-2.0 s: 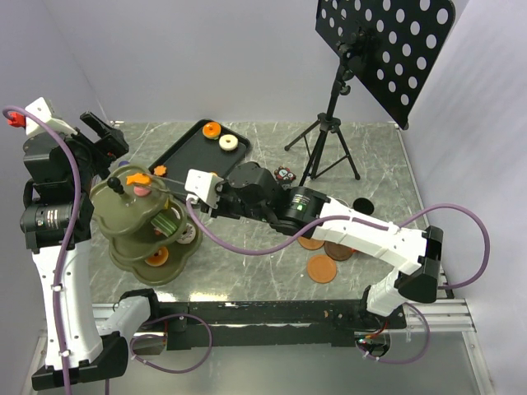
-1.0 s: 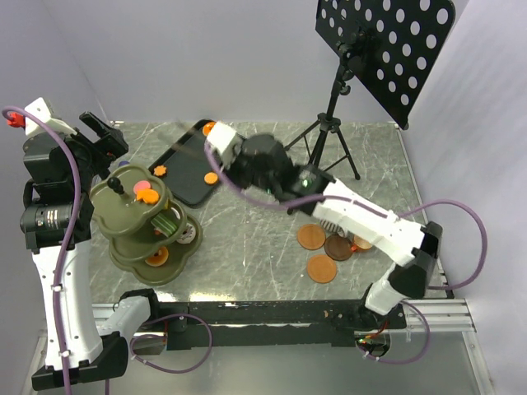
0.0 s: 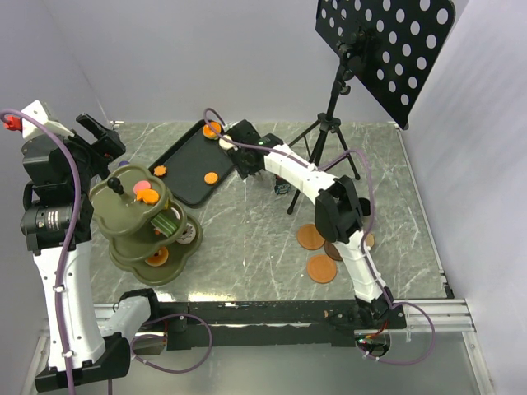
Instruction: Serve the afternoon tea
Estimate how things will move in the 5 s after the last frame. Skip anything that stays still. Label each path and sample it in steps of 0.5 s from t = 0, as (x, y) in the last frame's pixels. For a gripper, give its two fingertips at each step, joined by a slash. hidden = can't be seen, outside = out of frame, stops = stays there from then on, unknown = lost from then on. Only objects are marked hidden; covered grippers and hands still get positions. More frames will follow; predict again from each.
white donut: (226, 142) (226, 142) (225, 141) (216, 114) (174, 145) (176, 177) (181, 206) (186, 235) hidden hidden hidden
metal tongs: (243, 160) (242, 159) (241, 158) (236, 135) (206, 162) (209, 189) (214, 215) (219, 241) (201, 241) (189, 237) (189, 235)
robot's left gripper: (84, 153)/(115, 133) (84, 153)/(115, 133) (83, 153)/(114, 133) (80, 154)/(111, 133) (72, 148)/(104, 126) (69, 146)/(101, 124) (74, 148)/(104, 126) stops
robot's right gripper: (245, 174)/(256, 168) (247, 174)/(257, 166) (248, 172)/(256, 165) (245, 153)/(253, 147) (230, 177)/(237, 167) (226, 201)/(231, 189) (260, 236)/(264, 226) (240, 248)/(242, 238) (225, 245)/(227, 234) (214, 239)/(215, 227) (213, 238)/(216, 221)

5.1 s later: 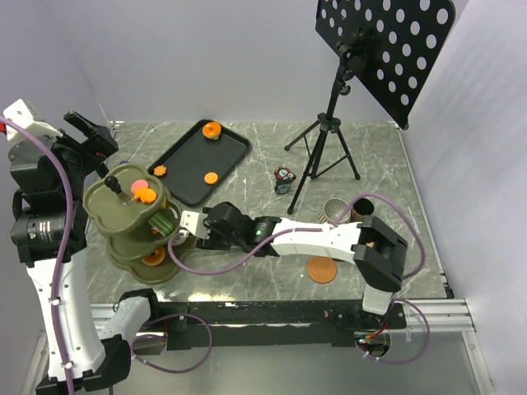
metal tongs: (189, 235) (204, 235) (209, 235) (209, 236) (212, 238) (225, 231) (219, 225) (209, 222) (201, 219) (204, 214) (221, 201)
sprinkled white donut: (178, 235) (178, 235) (178, 235) (179, 235) (182, 233) (197, 226) (190, 222) hidden hidden hidden hidden
robot's left gripper: (73, 150)/(105, 128) (75, 152)/(107, 131) (77, 154)/(108, 132) (77, 155)/(109, 133) (79, 157)/(110, 135) stops
robot's right gripper: (213, 237)/(217, 219) (230, 238)/(238, 217) (226, 248)/(233, 226) (220, 252)/(225, 230) (229, 244)/(231, 232) (242, 236)/(246, 225) (231, 232)/(234, 221) (215, 234)/(218, 223) (215, 234)/(219, 219) (218, 225)/(224, 209) (232, 199)/(240, 186)

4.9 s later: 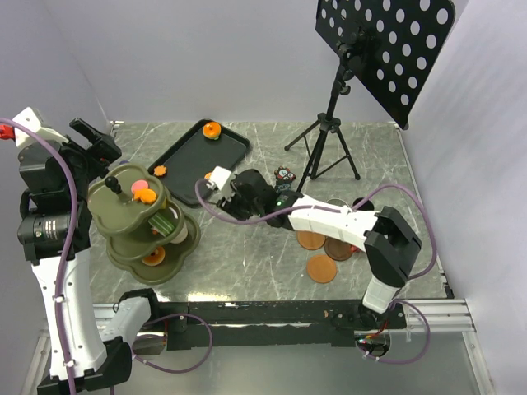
round orange biscuit: (211, 178) (211, 178) (211, 178) (209, 180) (207, 180) (207, 180) (207, 180) (206, 181) (205, 174) (202, 161) (193, 146)
metal tongs: (216, 206) (234, 188) (233, 186) (233, 186) (232, 186) (231, 186) (232, 187) (232, 187) (231, 180) (228, 170) (223, 157)
robot's right gripper: (232, 209)/(240, 195) (233, 192)/(241, 180) (233, 191)/(241, 179) (236, 187)/(240, 180) (230, 186)/(235, 178) (230, 187)/(234, 176) (230, 188)/(235, 175) (232, 191)/(236, 181) (231, 186)/(234, 177) (225, 175)/(230, 168) (233, 166)/(239, 158)

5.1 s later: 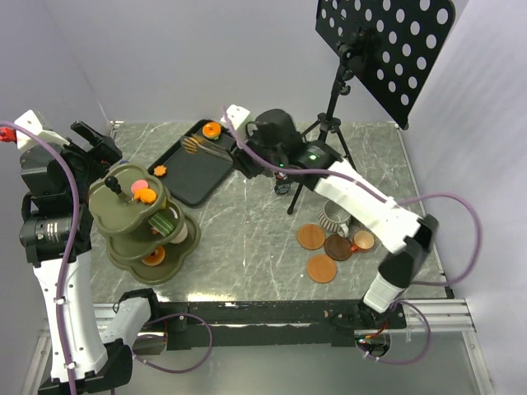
round orange biscuit: (192, 144) (155, 172) (138, 191) (133, 199) stops
orange glazed donut: (212, 130) (212, 130) (212, 130) (212, 130) (212, 130) (212, 130) (212, 130) (210, 131) (209, 132) (210, 130) (215, 141)
metal tongs: (222, 156) (191, 177) (176, 189) (182, 177) (213, 149) (223, 148) (230, 150) (231, 151) (230, 151) (232, 151) (239, 162)
robot's left gripper: (79, 160)/(109, 138) (78, 158)/(108, 136) (77, 158)/(107, 136) (77, 159)/(107, 136) (75, 159)/(105, 136) (71, 154)/(104, 133) (79, 164)/(113, 145) (80, 166)/(113, 148) (80, 169)/(113, 151) (77, 169)/(111, 151) (75, 169)/(108, 150)
robot's right gripper: (233, 165)/(239, 157) (204, 190)/(207, 180) (193, 198)/(195, 186) (190, 195)/(194, 175) (218, 163)/(227, 149) (232, 157)/(242, 147) (229, 151)/(239, 143) (230, 158)/(240, 149) (231, 155)/(239, 147) (234, 154)/(240, 148) (242, 162)/(248, 156)

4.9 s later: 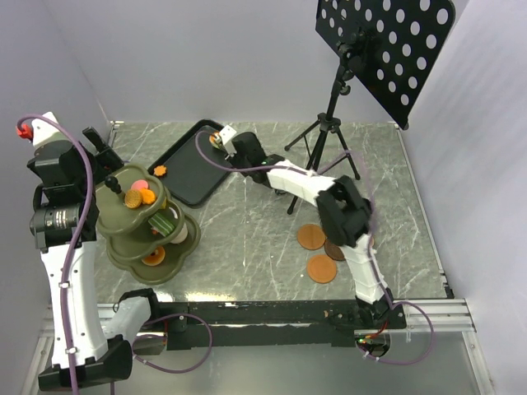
orange glazed donut: (217, 139) (203, 160) (191, 212) (180, 244) (171, 246) (162, 249) (156, 251) (154, 251) (153, 251) hidden hidden
metal tongs: (240, 160) (232, 179) (223, 220) (212, 243) (205, 245) (198, 246) (211, 245) (264, 241) (283, 231) (288, 225) (288, 225)
robot's left gripper: (75, 169)/(109, 150) (78, 165)/(110, 145) (81, 161)/(113, 141) (84, 163)/(116, 143) (80, 165)/(114, 146) (78, 164)/(113, 147) (91, 137)/(128, 127) (173, 133)/(205, 130) (209, 150)/(236, 152) (207, 185)/(231, 189) (220, 188)/(224, 189)
robot's right gripper: (242, 164)/(247, 158) (247, 191)/(252, 183) (247, 230)/(250, 221) (225, 248)/(226, 239) (200, 243)/(200, 233) (197, 247)/(197, 230) (221, 246)/(221, 229) (270, 246)/(273, 231) (300, 211)/(310, 201) (295, 217)/(307, 205) (293, 220)/(304, 207)

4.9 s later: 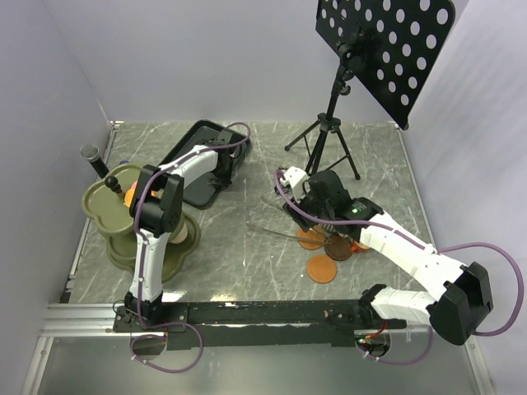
black tray: (203, 164) (210, 160) (218, 155) stops
metal tongs: (288, 225) (288, 225) (288, 225) (286, 223) (283, 219) (261, 201) (245, 188) (245, 188) (245, 188) (249, 186) (240, 182)
robot's left gripper: (218, 189)/(223, 190) (234, 178)/(235, 178) (249, 171)/(251, 171) (247, 161)/(266, 161) (229, 108)/(254, 105) (175, 117)/(206, 109) (150, 130)/(184, 122) (152, 138)/(184, 130) (149, 138)/(181, 129) stops
robot's right gripper: (294, 219)/(305, 206) (288, 230)/(297, 217) (283, 233)/(292, 220) (285, 237)/(290, 231) (281, 227)/(281, 227) (247, 194)/(247, 194) (233, 200)/(243, 187) (245, 201)/(262, 185) (245, 202)/(260, 187) (249, 199)/(259, 188) (235, 169)/(244, 157)

